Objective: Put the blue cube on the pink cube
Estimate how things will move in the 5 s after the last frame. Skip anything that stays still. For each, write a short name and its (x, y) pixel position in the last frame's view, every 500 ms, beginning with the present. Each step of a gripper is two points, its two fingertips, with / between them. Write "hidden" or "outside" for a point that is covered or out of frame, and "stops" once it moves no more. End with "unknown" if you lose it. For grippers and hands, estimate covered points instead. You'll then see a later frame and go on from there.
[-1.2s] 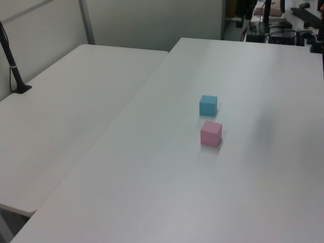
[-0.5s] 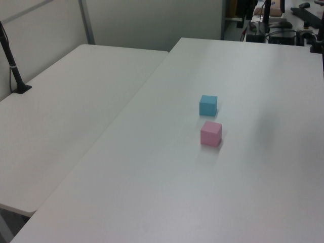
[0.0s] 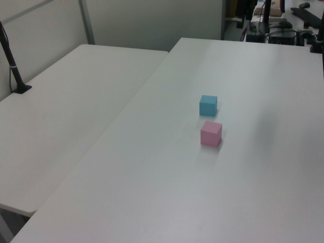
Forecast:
blue cube: (208, 105) (208, 105) (208, 105) (208, 105) (208, 105) (208, 105) (208, 105) (208, 105) (208, 105) (208, 102) (216, 103)
black robot gripper: (239, 27)/(248, 19) (239, 28)/(248, 20) (239, 29)/(248, 21) (233, 36)/(241, 27) (220, 61)/(225, 51) (211, 87)/(214, 74) (207, 100)/(211, 87) (206, 107)/(210, 93) (206, 109)/(210, 96) (205, 105)/(210, 96) (212, 107)/(217, 96)

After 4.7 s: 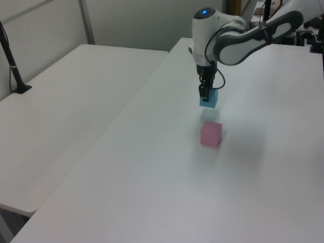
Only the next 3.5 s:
blue cube: (209, 98) (220, 106) (223, 114) (218, 118) (214, 121) stops
black robot gripper: (206, 101)/(210, 91) (216, 110)/(221, 99) (218, 117)/(225, 106) (213, 122)/(221, 110) (207, 122)/(219, 107) (214, 89)/(229, 75) (240, 44)/(253, 34) (253, 28)/(265, 18)

